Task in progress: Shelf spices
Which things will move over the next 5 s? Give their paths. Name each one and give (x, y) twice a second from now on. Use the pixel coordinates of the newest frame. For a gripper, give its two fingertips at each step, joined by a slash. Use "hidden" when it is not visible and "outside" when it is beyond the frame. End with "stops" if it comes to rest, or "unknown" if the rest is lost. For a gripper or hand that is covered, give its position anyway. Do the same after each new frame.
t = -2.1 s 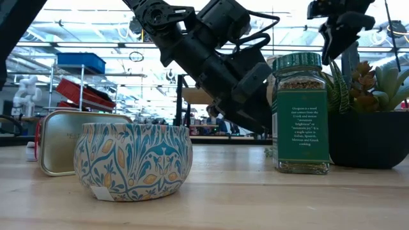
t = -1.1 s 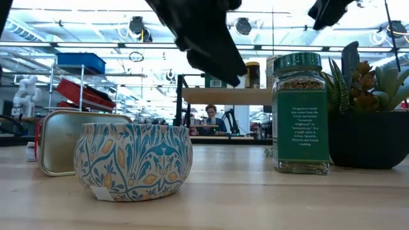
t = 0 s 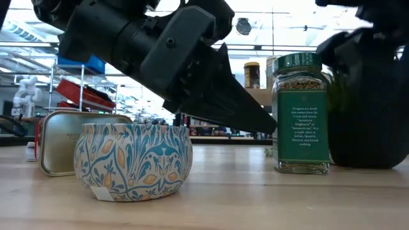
green-labelled oregano jar: (300, 114) (282, 112) (270, 111) (269, 104) (252, 28) (249, 8) (260, 40) (262, 52) (260, 54) (265, 36) (270, 18)
black succulent planter: (367, 121) (351, 120) stops
robot's left gripper: (259, 129)/(272, 129) (279, 116)/(290, 107) (278, 138)/(286, 135) (280, 135)/(285, 134) (261, 57)/(265, 48) (249, 20)/(259, 13) (262, 56)/(271, 53) (260, 65)/(270, 62) (258, 68)/(268, 65) (262, 56)/(269, 52) (272, 37)/(274, 29)
robot's right gripper: (379, 150)/(353, 146) (312, 172)/(301, 162) (297, 166)/(288, 157) (311, 159)/(299, 151) (344, 46)/(324, 58) (377, 12)/(351, 30) outside/(394, 27) outside outside outside outside

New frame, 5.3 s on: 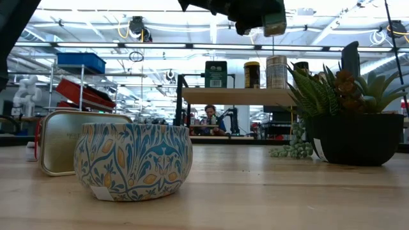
green-labelled oregano jar: (273, 8) (269, 25) (265, 41) (263, 58) (261, 68) stops
robot's left gripper: (278, 19)/(280, 8) (273, 14)/(273, 3) (267, 49)/(273, 43) (262, 67)/(271, 63) (262, 78)/(271, 74) (260, 78)/(270, 75) (260, 79)/(271, 75) (260, 79)/(271, 75) (259, 79)/(272, 74) (259, 76)/(272, 71) (257, 61)/(269, 58)
robot's right gripper: outside outside (275, 9)/(279, 17) (290, 25)/(293, 33) (299, 20)/(300, 30) (300, 20)/(301, 29) (300, 19)/(301, 29) (301, 17)/(301, 27) stops

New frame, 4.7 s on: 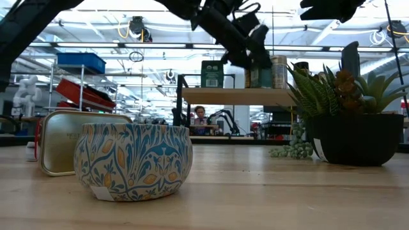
red-lidded spice jar: (75, 142) (75, 142) (75, 142) (75, 142) (75, 142) (75, 142) (75, 142) (101, 142) (134, 142) (147, 142) (147, 142)
rectangular metal tin: (86, 143) (86, 143) (86, 143) (86, 143) (86, 143) (86, 143) (86, 143) (101, 143) (119, 143) (127, 143) (127, 143)
robot's left gripper: (259, 69)/(271, 65) (257, 54)/(269, 50) (242, 21)/(252, 15) outside outside (81, 32)/(66, 5) (50, 107)/(35, 104) (79, 151)/(70, 161) (117, 146)/(118, 153) (110, 145)/(108, 151) (119, 121)/(118, 105)
robot's right gripper: (301, 17)/(301, 27) (303, 15)/(302, 26) (305, 13)/(303, 25) outside/(305, 7) outside/(301, 2) outside/(280, 10) (284, 14)/(252, 48) (221, 62)/(208, 83) (181, 100)/(182, 117) (200, 143)/(206, 154) (192, 118)/(201, 149)

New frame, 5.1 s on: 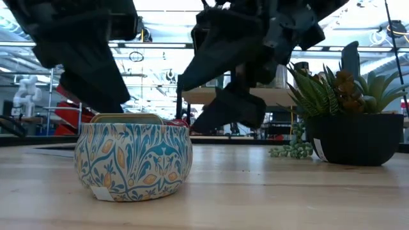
red-lidded spice jar: (147, 142) (146, 142) (139, 128) (133, 118) (124, 127) (116, 135) (109, 141) (103, 141) (96, 141) (107, 141) (137, 141)
robot's left gripper: (125, 121)/(127, 103) (130, 145)/(140, 122) (146, 143)/(157, 118) (166, 123)/(176, 94) (168, 110)/(171, 73) (163, 106)/(162, 69) (129, 117)/(107, 101) (118, 80)/(88, 79) (75, 103)/(42, 102) (63, 138)/(32, 134) (110, 155)/(94, 156)
robot's right gripper: (182, 113)/(193, 147) (164, 150)/(181, 182) (148, 135)/(165, 166) (145, 126)/(156, 149) (154, 116)/(164, 133) (167, 123)/(176, 135) (173, 130)/(181, 141) (172, 129)/(180, 141) (171, 129)/(180, 141) (172, 127)/(179, 141) (197, 155)/(200, 159)

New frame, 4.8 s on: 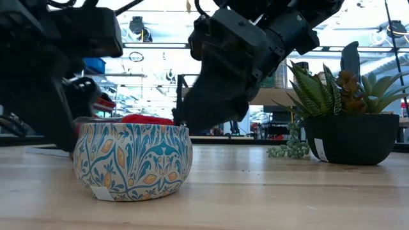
red-lidded spice jar: (123, 141) (159, 142) (190, 134) (220, 126) (251, 124) (285, 145) (285, 145) (285, 145) (285, 145) (282, 145) (267, 144)
black succulent planter: (348, 119) (348, 119) (348, 119) (348, 119) (348, 119) (348, 119) (348, 119) (348, 119) (346, 120) (336, 121) (324, 121)
robot's left gripper: (94, 151)/(71, 150) (136, 157)/(128, 157) (156, 159)/(152, 153) (160, 159)/(160, 152) (178, 144)/(179, 137) (179, 141)/(173, 136) (202, 119)/(199, 116) (235, 93)/(239, 84) (236, 114)/(244, 106) (245, 116)/(257, 110) (236, 128)/(247, 126)
robot's right gripper: (175, 133)/(183, 144) (197, 155)/(198, 158) (176, 120)/(181, 133) (165, 104)/(175, 121) (155, 91)/(166, 109) (187, 119)/(193, 127) (261, 86)/(252, 98) outside/(361, 90) (372, 168)/(339, 161) (342, 181)/(323, 170) (318, 176)/(303, 165)

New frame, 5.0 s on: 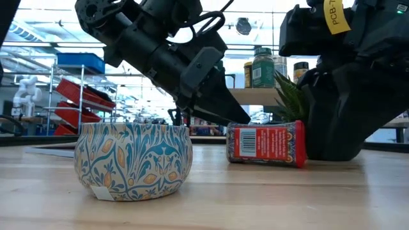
red-lidded spice jar: (267, 144) (263, 142) (259, 143) (258, 143) (256, 142) (249, 139) (246, 142) (245, 142) stops
robot's left gripper: (236, 128)/(247, 126) (230, 137)/(240, 137) (224, 140)/(234, 142) (222, 141)/(233, 143) (220, 143)/(231, 145) (218, 144)/(229, 147) (218, 144)/(229, 147) (218, 145)/(229, 147) (218, 145)/(229, 147) (218, 146)/(229, 148) (223, 138)/(235, 138)
robot's right gripper: (318, 176)/(303, 165) (314, 169)/(300, 160) (303, 146)/(290, 142) (299, 131)/(288, 129) (306, 152)/(298, 146) (270, 140)/(267, 137) (253, 120)/(253, 119) (271, 133)/(275, 133) (280, 147)/(287, 149) (275, 148)/(287, 149) (266, 140)/(281, 148)

